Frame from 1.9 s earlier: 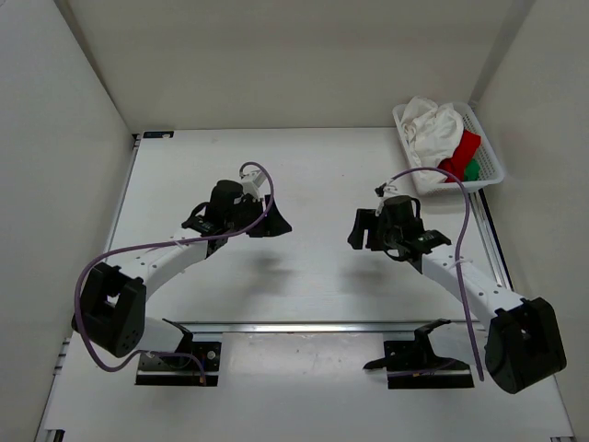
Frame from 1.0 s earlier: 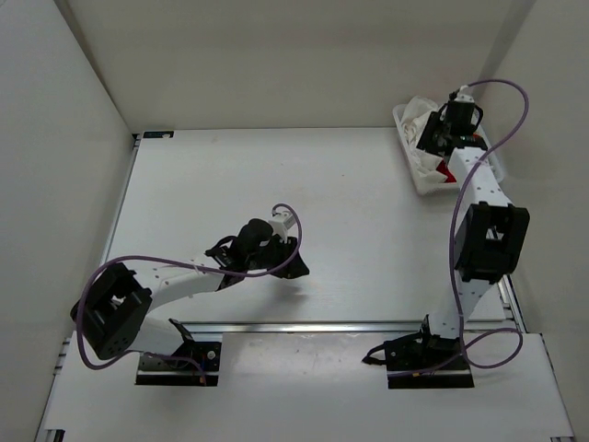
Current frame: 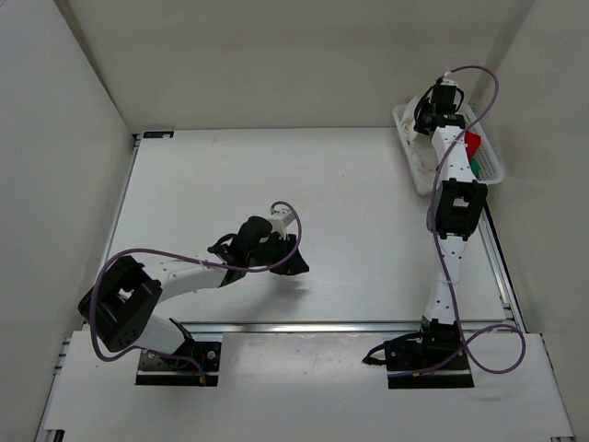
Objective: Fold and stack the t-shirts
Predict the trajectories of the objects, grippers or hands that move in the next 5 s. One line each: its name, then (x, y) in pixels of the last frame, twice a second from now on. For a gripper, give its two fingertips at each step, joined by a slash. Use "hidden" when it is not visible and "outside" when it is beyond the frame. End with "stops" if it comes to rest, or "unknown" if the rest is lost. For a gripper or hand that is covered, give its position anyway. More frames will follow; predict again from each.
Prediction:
white t-shirt: (432, 138) (421, 122) (366, 101) (316, 255) (326, 250) (324, 249) (324, 249) (325, 244) (328, 228) (329, 215) (329, 215)
robot's left gripper: (302, 266)/(308, 268) (291, 250)/(298, 250) (236, 215)/(243, 211) (242, 251)/(253, 248) (250, 285)/(263, 285) (268, 280)/(268, 280) (247, 282)/(264, 281) (263, 298)/(263, 298) (251, 219)/(251, 219) (227, 235)/(238, 231) (232, 255)/(242, 251)
robot's right gripper: (421, 127)/(423, 128) (423, 59)/(426, 60) (416, 5)/(417, 3) (366, 185)/(366, 187) (365, 164)/(380, 169) (360, 262)/(375, 267) (362, 258)/(377, 263) (366, 260)/(371, 261) (375, 233)/(379, 235) (349, 254)/(362, 256) (341, 282)/(355, 282)

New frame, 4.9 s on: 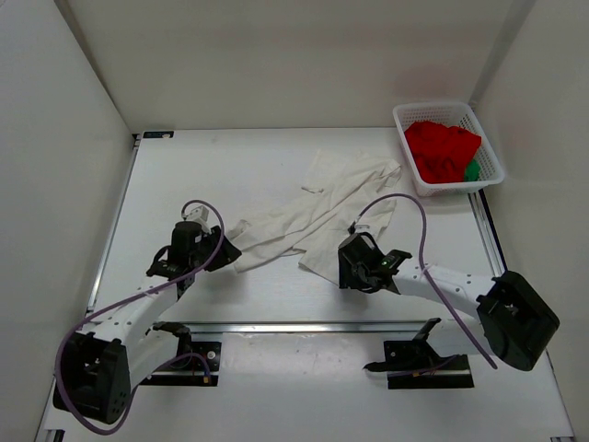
white t-shirt: (329, 215) (329, 215) (329, 215) (329, 215) (329, 215) (315, 211) (300, 207) (290, 212) (305, 230) (300, 236) (295, 238)
robot's left gripper: (230, 255)/(240, 252) (233, 255)/(241, 252) (228, 256)/(236, 252) (220, 261)/(227, 254) (225, 249)/(227, 248) (225, 245)/(225, 245) (186, 133)/(186, 133) (182, 124)/(182, 124) (241, 147)/(250, 143) (222, 256)/(229, 253) (217, 279)/(228, 275)
robot's right gripper: (342, 281)/(356, 281) (339, 278)/(346, 278) (363, 273)/(366, 273) (363, 274)/(366, 275) (356, 271)/(358, 271) (361, 265)/(363, 265) (404, 142)/(407, 143) (406, 121)/(409, 121) (390, 172)/(393, 173) (376, 210)/(379, 210) (362, 226)/(364, 226)

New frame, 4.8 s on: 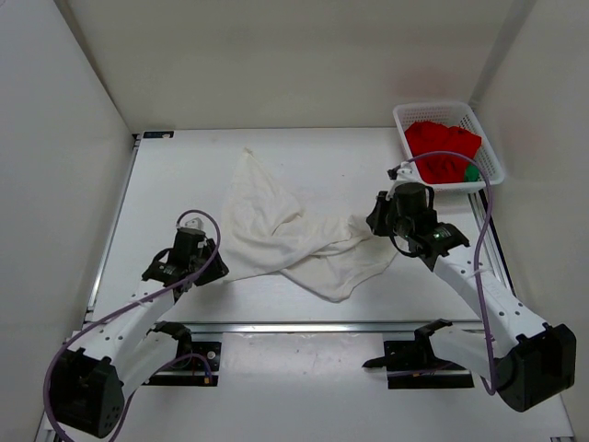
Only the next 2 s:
white t-shirt: (295, 238) (295, 238) (298, 237) (306, 234) (314, 231)
robot's left gripper: (216, 273)/(227, 269) (219, 280)/(229, 276) (226, 274)/(226, 274) (211, 183)/(211, 183) (203, 171)/(203, 171)
robot's right gripper: (368, 219)/(371, 219) (360, 226)/(362, 226) (359, 228)/(361, 228) (389, 198)/(392, 198) (380, 148)/(382, 148)

